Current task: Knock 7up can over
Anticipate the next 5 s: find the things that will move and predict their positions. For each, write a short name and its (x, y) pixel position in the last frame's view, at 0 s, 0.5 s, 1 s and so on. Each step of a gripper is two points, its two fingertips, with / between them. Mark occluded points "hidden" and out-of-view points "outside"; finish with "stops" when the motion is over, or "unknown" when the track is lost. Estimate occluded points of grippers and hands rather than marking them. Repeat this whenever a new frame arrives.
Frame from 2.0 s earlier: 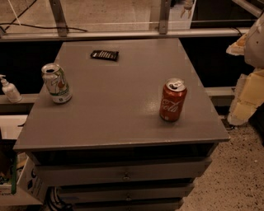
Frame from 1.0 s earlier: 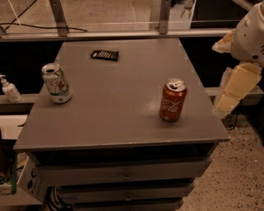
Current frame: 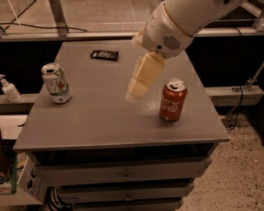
white and green 7up can: (57, 83) (57, 83) (57, 83) (57, 83) (57, 83) (57, 83) (57, 83) (57, 83) (57, 83) (55, 85) (66, 76)
robot gripper with yellow fingers: (131, 99)/(133, 42) (111, 105)/(113, 45) (111, 105)/(113, 46) (99, 103)/(102, 46) (90, 101)/(94, 49) (81, 101)/(86, 54) (71, 104)/(78, 61) (60, 105)/(69, 66) (49, 105)/(58, 71) (49, 96)/(56, 76) (63, 87)/(68, 68)

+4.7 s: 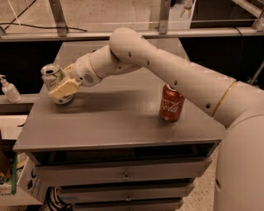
white and green 7up can: (57, 84) (71, 72) (84, 63) (97, 68) (107, 74) (113, 80) (115, 83) (113, 85) (109, 87) (104, 87) (101, 84)
robot gripper with yellow fingers: (52, 95)/(58, 75) (68, 83)/(72, 64) (85, 75)/(85, 56) (100, 80)/(99, 62) (112, 86)/(109, 68) (120, 90)/(114, 73) (122, 93)/(116, 76) (120, 95)/(115, 78) (124, 100)/(112, 73) (128, 104)/(110, 67) (127, 106)/(110, 66)

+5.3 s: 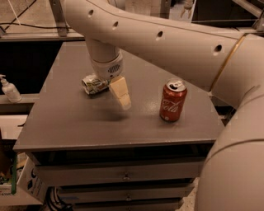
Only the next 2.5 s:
robot gripper with yellow fingers: (127, 108)/(109, 66) (126, 110)/(108, 68) (124, 106)/(106, 64) (120, 100)/(102, 57) (122, 94)/(110, 48) (125, 90)/(120, 43)

